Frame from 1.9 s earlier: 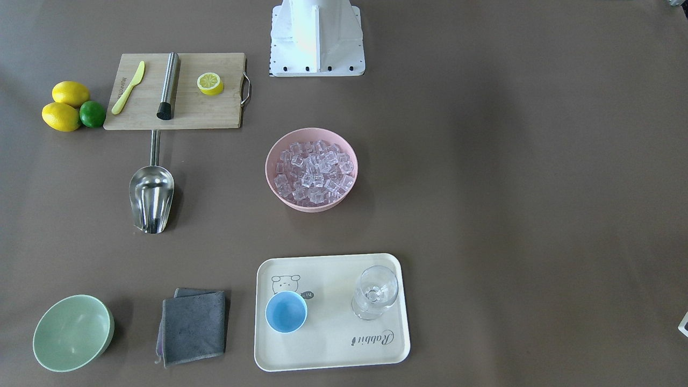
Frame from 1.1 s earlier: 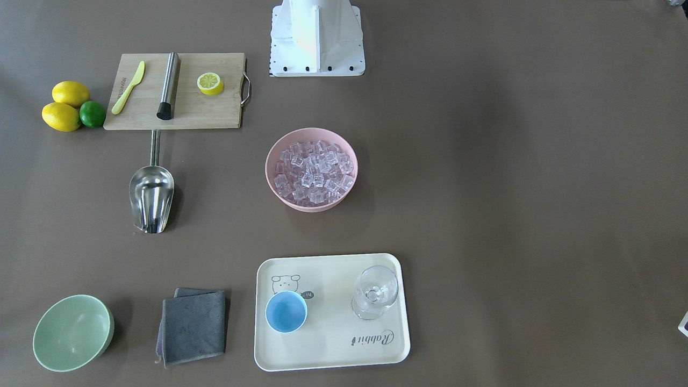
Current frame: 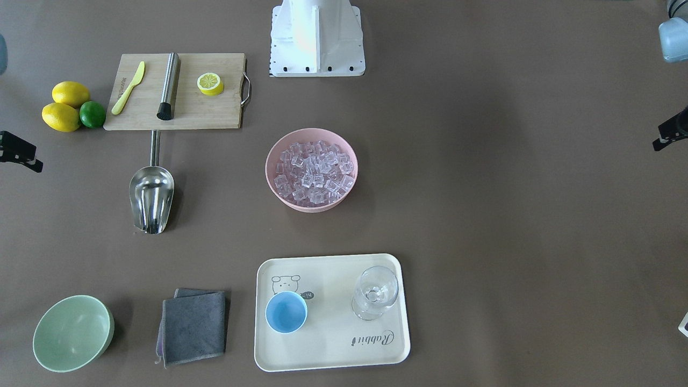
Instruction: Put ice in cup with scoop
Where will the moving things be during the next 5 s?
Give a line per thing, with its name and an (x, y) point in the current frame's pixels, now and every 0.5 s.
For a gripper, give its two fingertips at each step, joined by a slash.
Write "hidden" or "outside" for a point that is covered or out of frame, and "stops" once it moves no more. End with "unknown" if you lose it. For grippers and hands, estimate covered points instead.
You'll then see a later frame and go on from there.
metal scoop: (153, 191) (153, 191) (153, 191) (153, 191) (153, 191) (154, 182) (155, 173) (160, 161) (175, 140) (192, 132) (212, 137)
left gripper: (41, 170)/(0, 177) (89, 162)/(46, 171) (138, 154)/(93, 164) (170, 149)/(127, 160) (168, 152)/(134, 161) (155, 143)/(131, 151) (142, 135)/(128, 140) (133, 126)/(127, 130) (136, 117)/(132, 123) (148, 115)/(144, 122) (174, 121)/(170, 128)
right gripper: (655, 148)/(687, 172) (582, 138)/(614, 166) (510, 128)/(540, 159) (448, 120)/(474, 155) (410, 119)/(426, 157) (397, 133)/(411, 169) (386, 147)/(396, 181) (375, 157)/(383, 191) (365, 158)/(373, 193) (357, 156)/(364, 192) (353, 151)/(359, 188)

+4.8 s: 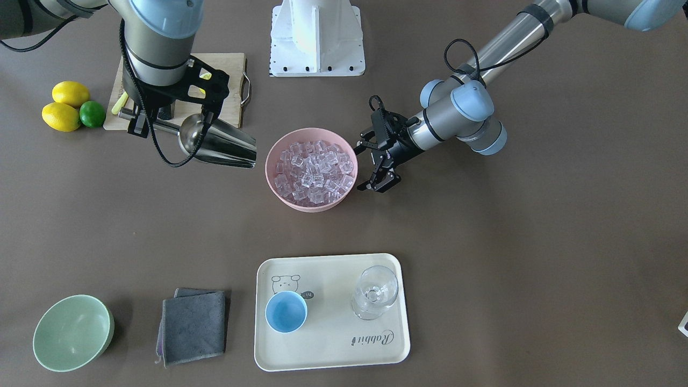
metal scoop: (205, 138) (226, 135) (236, 139) (244, 143) (249, 147) (255, 151) (262, 155) (270, 160) (280, 164) (286, 167) (290, 170)
left gripper: (165, 121)/(161, 128) (192, 120)/(189, 127) (203, 125)/(199, 131) (211, 129)/(208, 136) (216, 132)/(212, 139) (223, 136)/(220, 142) (231, 139)/(228, 145) (240, 142)/(237, 148) (254, 148)/(250, 155) (260, 152)/(257, 158) (263, 154)/(259, 160)

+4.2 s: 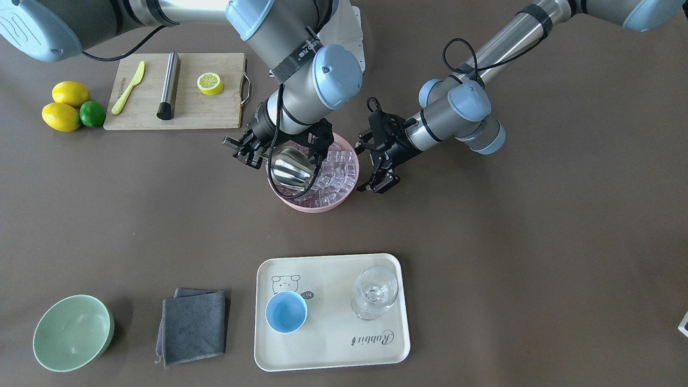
metal scoop: (284, 166) (288, 168) (292, 171) (295, 173) (296, 172) (299, 171) (300, 167) (298, 160) (298, 156) (299, 152) (298, 149)
few clear ice cubes: (318, 183) (322, 185) (325, 188) (328, 189) (328, 189) (328, 188) (328, 184) (326, 178) (327, 174) (328, 170) (327, 167)
left gripper: (258, 151)/(255, 157) (261, 153)/(258, 159) (264, 155)/(260, 161) (265, 155)/(262, 162) (265, 154)/(262, 160) (270, 153)/(266, 159) (272, 148)/(268, 154) (265, 141)/(261, 147) (263, 136)/(258, 142) (260, 131)/(255, 138) (256, 127)/(252, 134)

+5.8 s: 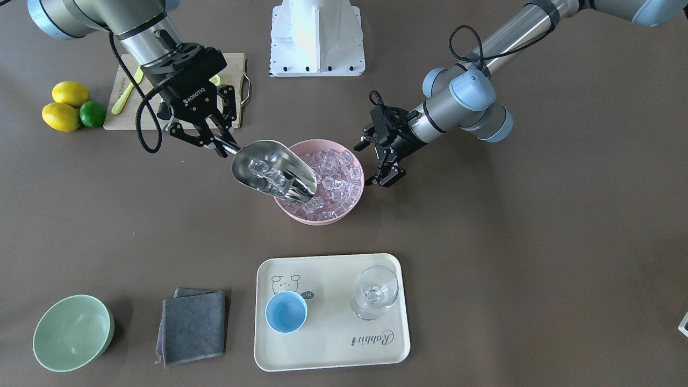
metal scoop: (269, 168) (255, 192) (237, 215) (235, 236) (247, 255) (258, 274) (238, 275) (215, 273) (172, 267) (66, 242) (59, 231)
few clear ice cubes: (269, 173) (250, 189) (230, 206) (233, 230) (251, 259) (269, 287) (277, 297) (284, 305) (289, 312) stops
left gripper: (228, 144)/(222, 151) (218, 156)/(212, 162) (207, 171)/(200, 175) (211, 193)/(204, 197) (227, 219)/(219, 224) (243, 246)/(235, 251) (221, 243)/(212, 249) (194, 238)/(184, 244) (148, 224)/(138, 230) (48, 183)/(37, 186) (51, 175)/(40, 177)
right gripper: (355, 148)/(367, 184) (368, 141)/(381, 177) (386, 137)/(404, 172) (412, 139)/(435, 172) (441, 146)/(469, 177) (471, 152)/(504, 181) outside outside outside outside outside

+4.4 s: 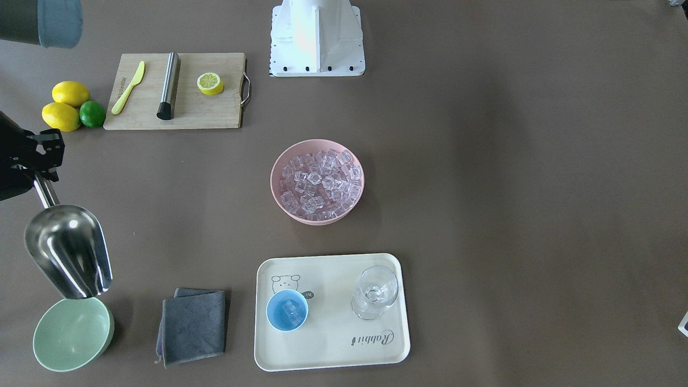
metal scoop: (67, 244) (59, 232) (52, 221) (50, 210) (58, 203) (65, 197) (68, 197) stops
left gripper: (47, 184)/(37, 187) (51, 176)/(40, 178) (54, 168)/(43, 169) (59, 160)/(48, 162) (67, 154)/(56, 156) (76, 150)/(63, 152) (86, 151)/(60, 161) (97, 153)/(57, 170) (102, 154)/(55, 175) outside outside

